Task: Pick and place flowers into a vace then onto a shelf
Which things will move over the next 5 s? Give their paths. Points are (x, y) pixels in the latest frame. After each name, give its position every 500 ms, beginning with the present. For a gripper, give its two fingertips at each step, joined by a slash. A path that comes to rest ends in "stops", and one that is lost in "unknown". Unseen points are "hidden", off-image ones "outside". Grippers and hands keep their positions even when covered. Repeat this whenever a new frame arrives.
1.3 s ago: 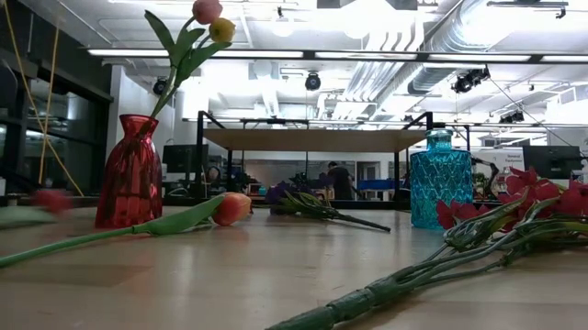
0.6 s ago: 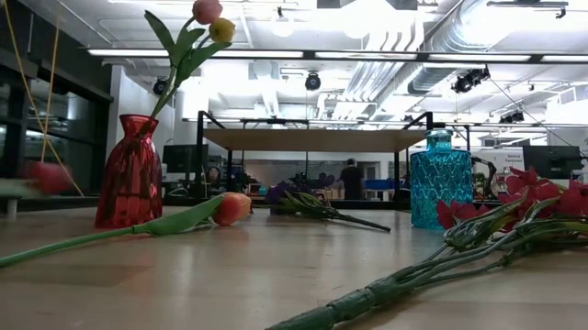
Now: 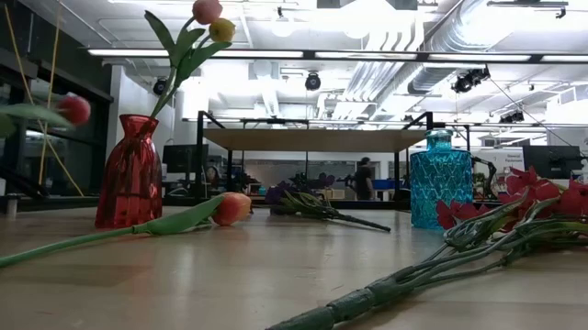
red tulip: (37, 114) hidden hidden hidden hidden hidden (124, 16) (145, 39) (147, 51) (152, 54) (158, 56)
left gripper: outside outside outside outside outside outside outside (155, 20)/(153, 24) (152, 36)/(150, 40) (149, 57)/(147, 61) (146, 78)/(144, 82)

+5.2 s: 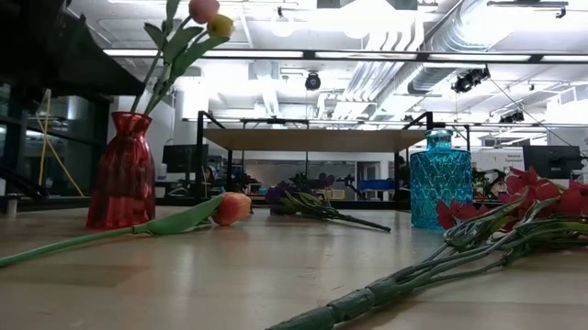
red tulip: (160, 57) (162, 58) (164, 60) (164, 61) (164, 62) (164, 62) (164, 62) (164, 62) (164, 62) (170, 65) (173, 67)
left gripper: (145, 86)/(143, 91) (145, 92)/(143, 96) (144, 98)/(142, 102) (145, 94)/(140, 100) (145, 85)/(139, 94) (146, 76)/(137, 87) (147, 74)/(138, 85) (147, 72)/(139, 83) (148, 70)/(140, 81) (159, 73)/(150, 86) (157, 82)/(149, 95)

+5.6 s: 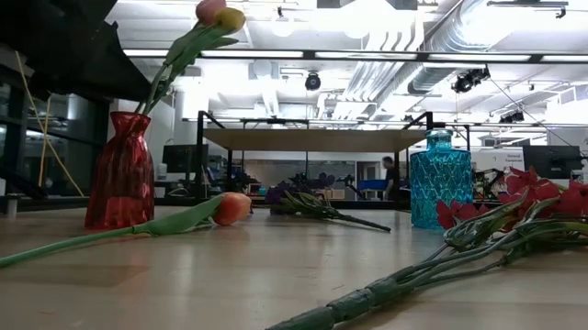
left gripper: (153, 90)/(148, 99) (151, 91)/(146, 99) (151, 92)/(146, 100) (152, 101)/(145, 108) (153, 104)/(146, 110) (153, 105)/(146, 110) (154, 104)/(148, 109) (157, 102)/(150, 107) (151, 95)/(142, 99) (114, 61)/(104, 62) (91, 41)/(81, 40)

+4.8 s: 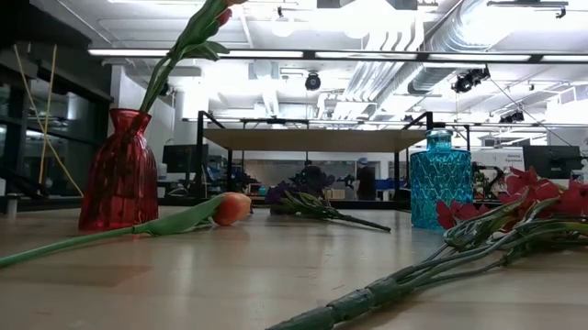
left gripper: (91, 41)/(81, 40) outside outside outside outside (81, 202)/(29, 211) (110, 220)/(56, 227) (139, 237)/(83, 244) (139, 237)/(79, 244) (136, 239)/(78, 245) (107, 243)/(79, 244)

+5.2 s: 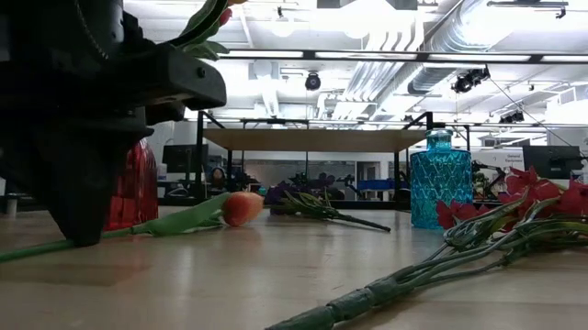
orange tulip: (161, 224) (154, 224) hidden hidden hidden hidden hidden (125, 39) (146, 53) (149, 53) (156, 55)
left gripper: (89, 245)/(80, 244) (72, 245)/(64, 243) outside outside outside outside outside outside outside outside outside

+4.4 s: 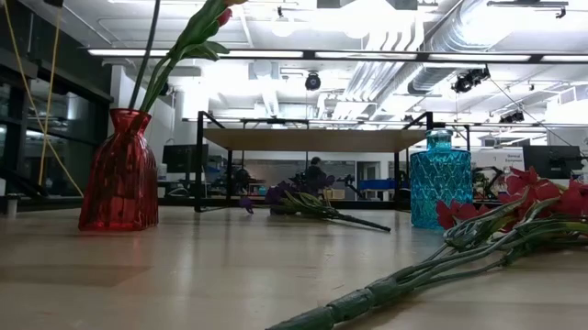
orange tulip: (148, 53) (155, 54) (162, 56) (167, 57) stops
red flower bunch: (480, 244) (480, 244) (480, 244) (480, 244) (480, 244) (480, 244) (480, 244) (480, 244) (480, 244) (487, 241) (492, 239)
right gripper: outside outside outside outside (442, 24)/(455, 29) (504, 21)/(549, 49) (523, 16)/(577, 35) outside (571, 218)/(586, 222) (565, 218)/(584, 222) (564, 219)/(582, 222)

